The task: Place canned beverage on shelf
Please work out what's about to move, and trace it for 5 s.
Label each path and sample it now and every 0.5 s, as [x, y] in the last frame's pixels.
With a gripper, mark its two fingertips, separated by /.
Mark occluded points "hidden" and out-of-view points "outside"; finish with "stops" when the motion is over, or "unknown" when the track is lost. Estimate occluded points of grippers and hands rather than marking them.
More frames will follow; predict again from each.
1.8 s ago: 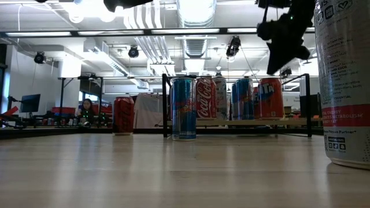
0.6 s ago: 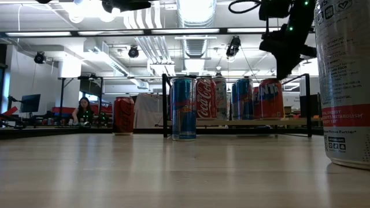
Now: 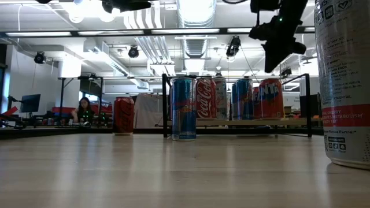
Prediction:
robot's right gripper: [268, 71]/[268, 72] [270, 79]/[271, 79] [276, 79]/[276, 79] [277, 74]/[277, 74] [280, 68]/[280, 68] [275, 71]/[275, 71] [273, 80]/[273, 80] [273, 81]/[274, 81] [274, 74]/[274, 74] [280, 74]/[280, 74] [282, 77]/[282, 77]

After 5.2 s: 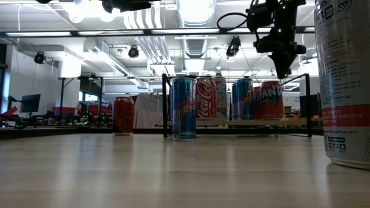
robot's right gripper: [281, 77]/[281, 77] [284, 79]/[284, 79] [280, 82]/[280, 82] [283, 81]/[284, 81] [281, 84]/[281, 84] [284, 83]/[284, 83] [277, 77]/[277, 76] [275, 77]/[275, 77] [275, 80]/[275, 80] [276, 82]/[276, 82] [273, 76]/[273, 76]

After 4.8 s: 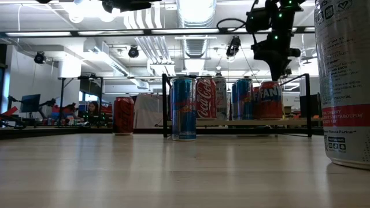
robot's left gripper: [150, 5]/outside [150, 5]/outside [150, 5]/outside [150, 5]/outside [150, 5]/outside [150, 5]/outside [150, 4]/outside [150, 2]/outside outside outside [142, 3]/outside
robot's right gripper: [275, 80]/[275, 80] [274, 75]/[274, 75] [281, 80]/[281, 80] [277, 82]/[277, 82] [275, 82]/[276, 82] [276, 82]/[276, 82] [272, 67]/[272, 67] [262, 42]/[262, 42] [255, 24]/[255, 24] [249, 15]/[249, 15] [248, 12]/[248, 13]

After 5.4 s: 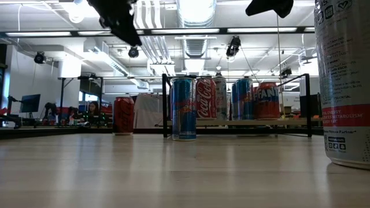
red Coca-Cola can with black lettering: [123, 116] [123, 116] [123, 116] [123, 116] [123, 116] [123, 116] [123, 114] [122, 111] [122, 107] [121, 92] [123, 69]
robot's left gripper: [135, 44]/[140, 44] [125, 66]/[134, 67] [123, 88]/[134, 90] [122, 93]/[132, 95] [122, 97]/[132, 99] [121, 105]/[132, 108] [122, 106]/[130, 109] [121, 106]/[130, 108] [121, 97]/[128, 100] [119, 83]/[126, 85] [119, 61]/[126, 60]

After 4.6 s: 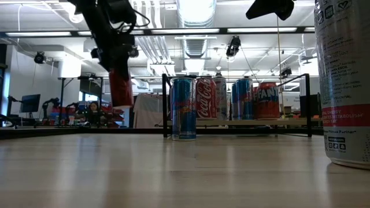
red Coca-Cola can with black lettering: [121, 88] [123, 64] [136, 36] [148, 25] [157, 26] [165, 32] [170, 40] [175, 49] [177, 52] [178, 54] [178, 57]
robot's left gripper: [119, 79]/[126, 80] [119, 57]/[126, 55] [131, 29]/[137, 24] [142, 18]/[147, 12] [153, 16]/[158, 11] [162, 25]/[167, 22] [169, 33]/[174, 30] [173, 39]/[178, 36] [174, 43]/[179, 41] [176, 46]/[181, 45] [176, 46]/[181, 45]
robot's right gripper: [248, 16]/[248, 16] [248, 15]/[248, 15] [247, 14]/[247, 15] [248, 14]/[248, 15] [248, 15]/[248, 15] [249, 18]/[249, 19] [249, 19]/[249, 19] [250, 22]/[250, 22] stops

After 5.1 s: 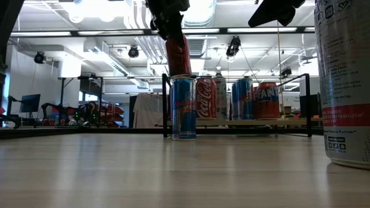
red Coca-Cola can with black lettering: [179, 57] [180, 64] [180, 69] [180, 69] [180, 70] [180, 71] [180, 72] [181, 74] stops
robot's left gripper: [176, 47]/[181, 45] [179, 56]/[183, 55] [179, 60]/[183, 60] [179, 60]/[183, 60] [179, 62]/[183, 61] [180, 62]/[184, 61] [180, 62]/[183, 61] [180, 66]/[183, 65] [180, 68]/[184, 68] stops

